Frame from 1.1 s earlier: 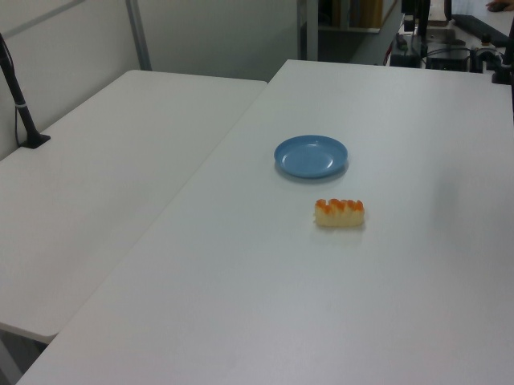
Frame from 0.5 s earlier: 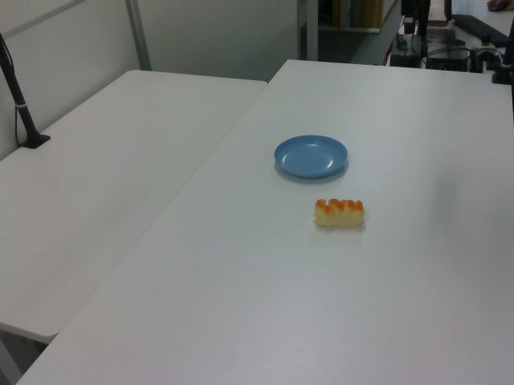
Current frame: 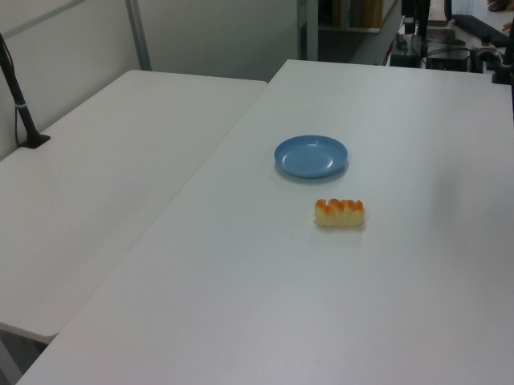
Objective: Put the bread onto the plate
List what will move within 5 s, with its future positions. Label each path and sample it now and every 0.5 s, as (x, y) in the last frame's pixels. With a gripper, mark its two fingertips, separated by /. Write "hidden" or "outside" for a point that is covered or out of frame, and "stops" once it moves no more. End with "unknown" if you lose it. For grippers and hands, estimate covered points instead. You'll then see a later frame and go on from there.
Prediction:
yellow bread with orange top: (339, 213) (339, 213) (339, 213) (339, 213) (339, 213) (339, 213) (339, 209) (332, 165) (322, 133) (313, 148) (307, 154)
black two-finger gripper: (409, 32)/(407, 22) (396, 40)/(395, 30) (359, 82)/(360, 69) (345, 151)/(342, 133) (337, 203)/(334, 185) (334, 223)/(333, 206) (333, 215)/(332, 202) (326, 169)/(326, 158) (316, 137)/(319, 127) (309, 150)/(311, 142) (302, 148)/(306, 137)

